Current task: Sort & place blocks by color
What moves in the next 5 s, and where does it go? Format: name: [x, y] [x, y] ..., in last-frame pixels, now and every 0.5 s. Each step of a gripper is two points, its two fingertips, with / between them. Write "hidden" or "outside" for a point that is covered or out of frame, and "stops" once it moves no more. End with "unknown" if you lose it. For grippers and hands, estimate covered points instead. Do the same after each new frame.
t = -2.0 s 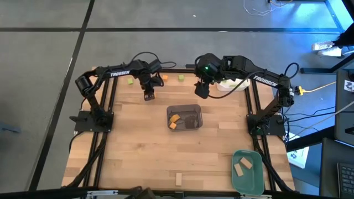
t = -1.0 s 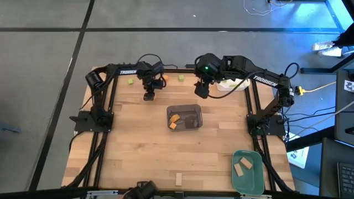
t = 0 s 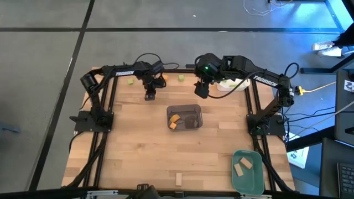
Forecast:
long orange block: hidden [176, 97] [180, 106] [185, 115] [189, 120] [191, 123] stops
robot's left gripper: [154, 93]/[154, 96] [168, 93]/[168, 97] [183, 106]/[183, 110] [183, 114]/[183, 119] [182, 98]/[183, 104] [165, 82]/[168, 86] [164, 81]/[167, 85] [164, 82]/[166, 87] stops
robot's right gripper: [195, 85]/[198, 76] [195, 85]/[198, 76] [192, 93]/[193, 83] [192, 94]/[193, 84] [192, 96]/[193, 87] [192, 79]/[199, 73] [198, 75]/[205, 71] [197, 79]/[203, 75] [198, 82]/[203, 78] [200, 85]/[203, 83] [209, 95]/[211, 91]

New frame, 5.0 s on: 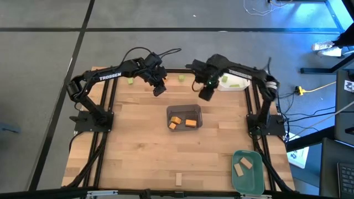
plain wooden cube: hidden hidden [253, 166] [252, 172] [252, 179] [251, 184] stops
robot's left gripper: [165, 84]/[166, 89] [170, 97]/[169, 102] [171, 102]/[169, 107] [171, 103]/[169, 108] [169, 104]/[167, 109] [166, 93]/[166, 99] [165, 73]/[164, 79] [167, 75]/[167, 80] [167, 74]/[166, 79] [166, 74]/[165, 78] [165, 78]/[164, 82]
robot's right gripper: [209, 95]/[211, 91] [224, 123]/[226, 119] [249, 168]/[253, 165] [248, 178]/[252, 175] [247, 178]/[254, 173] [229, 166]/[236, 163] [229, 143]/[236, 139] [223, 130]/[231, 126] [223, 123]/[230, 120] [222, 120]/[229, 117] [222, 120]/[229, 116]

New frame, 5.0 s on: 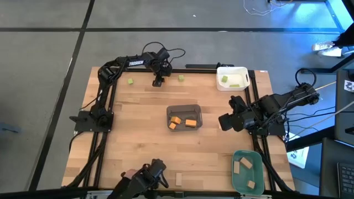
orange cube: hidden hidden [174, 108] [179, 112] [183, 116] stops
robot's left gripper: [165, 78]/[164, 82] [163, 80]/[162, 83] [174, 107]/[173, 110] [180, 113]/[179, 116] [181, 109]/[180, 114] [169, 80]/[171, 85] [154, 68]/[158, 72] [148, 62]/[152, 66] stops
robot's right gripper: [222, 120]/[229, 116] [221, 117]/[229, 114] [220, 112]/[228, 108] [220, 111]/[227, 107] [219, 110]/[227, 106] [197, 87]/[202, 82] [187, 73]/[192, 69] [179, 70]/[185, 67] [182, 76]/[188, 73] [178, 77]/[184, 75] [177, 78]/[183, 76]

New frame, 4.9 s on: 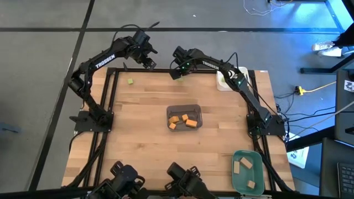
green cube: [181, 78] [181, 77] [181, 77] [181, 77] hidden [200, 76] [209, 78] [224, 80] [236, 81] [234, 80] [230, 81]
robot's right gripper: [177, 78]/[183, 76] [178, 75]/[184, 73] [177, 79]/[183, 77] [178, 78]/[181, 77] [183, 79]/[186, 78] [199, 79]/[202, 76] [201, 70]/[204, 67] [229, 76]/[233, 74] [236, 82]/[239, 81] [231, 79]/[236, 78] [229, 80]/[233, 79]

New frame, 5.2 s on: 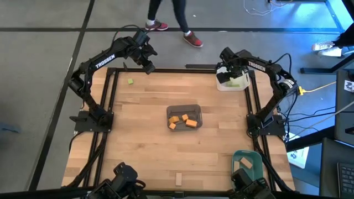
robot's left gripper: [148, 63]/[151, 67] [137, 70]/[141, 73] [132, 78]/[137, 81] [129, 80]/[134, 80] [127, 79]/[132, 78] [129, 79]/[134, 78] [128, 80]/[133, 79] [128, 82]/[133, 81] [130, 81]/[135, 80] [133, 82]/[137, 82] [136, 82]/[139, 82]
robot's right gripper: [228, 80]/[234, 78] [227, 76]/[234, 73] [225, 61]/[232, 58] [224, 59]/[231, 56] stops

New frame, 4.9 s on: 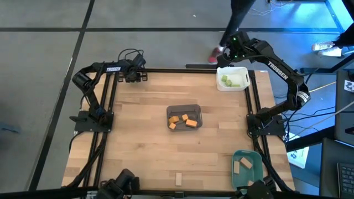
green cube: hidden hidden [167, 84] [174, 86] [175, 85] [176, 85] [176, 85] [177, 85] [178, 84] hidden hidden
robot's left gripper: [134, 82]/[137, 82] [152, 81]/[154, 82] [169, 85]/[170, 87] [175, 85]/[174, 86] [177, 85]/[176, 87] [177, 85]/[176, 87] [177, 85]/[177, 87] [178, 84]/[177, 86] [178, 84]/[177, 86] [175, 75]/[175, 78] [172, 68]/[172, 71]
robot's right gripper: [223, 59]/[230, 56] [212, 69]/[215, 62] [192, 79]/[190, 70] [177, 90]/[174, 82] [176, 90]/[173, 83] [176, 89]/[174, 85] [176, 89]/[175, 87] [177, 90]/[174, 85] [176, 88]/[174, 86] [181, 80]/[180, 77] [218, 65]/[219, 63]

